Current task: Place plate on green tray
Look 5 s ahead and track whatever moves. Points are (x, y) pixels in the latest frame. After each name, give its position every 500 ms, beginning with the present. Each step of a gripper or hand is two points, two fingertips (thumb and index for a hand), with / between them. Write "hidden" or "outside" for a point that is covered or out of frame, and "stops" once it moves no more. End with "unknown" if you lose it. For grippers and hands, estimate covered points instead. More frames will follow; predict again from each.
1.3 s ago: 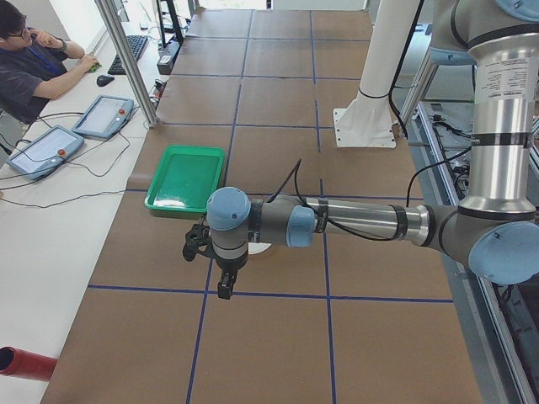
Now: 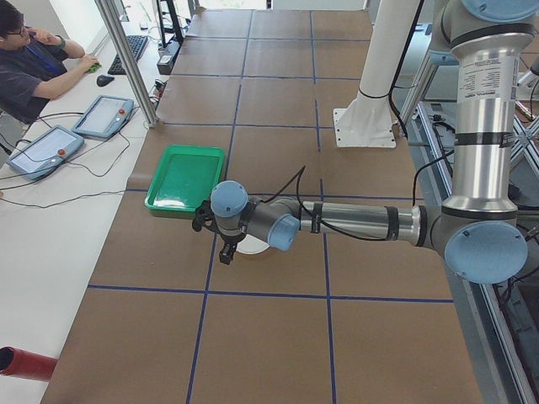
white round plate: (252, 233) (252, 233) (252, 233) (252, 233) (244, 214) (234, 189) (223, 165) (192, 168) (192, 171) stops
black robot gripper: (221, 262)/(228, 264) (229, 267)/(235, 269) (236, 270)/(242, 271) (239, 264)/(245, 265) (231, 240)/(237, 242) (221, 212)/(227, 214) (210, 183)/(216, 186) (182, 185)/(188, 188) (183, 186)/(189, 189) (184, 188)/(190, 190) (189, 204)/(195, 207)
human hand on the left: (31, 35)/(27, 29) (29, 33)/(25, 26) (28, 29)/(23, 21) (27, 17)/(22, 6) (28, 19)/(23, 8) (29, 25)/(24, 15) (29, 31)/(25, 22) stops

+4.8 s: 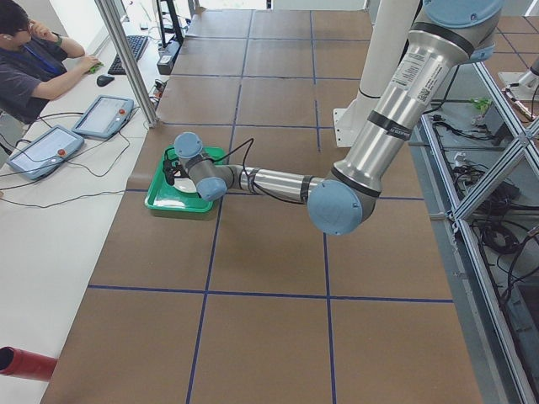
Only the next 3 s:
black robot gripper: (184, 189)/(190, 191) (196, 228)/(203, 230) (208, 267)/(216, 269) (212, 277)/(220, 279) (215, 286)/(223, 288) (217, 292)/(225, 294) (217, 292)/(225, 294)
human hand on the left: (31, 33)/(28, 24) (31, 33)/(28, 24) (31, 33)/(28, 24) (31, 23)/(27, 16) (31, 13)/(25, 7) (33, 6)/(28, 1) (39, 6)/(37, 0)

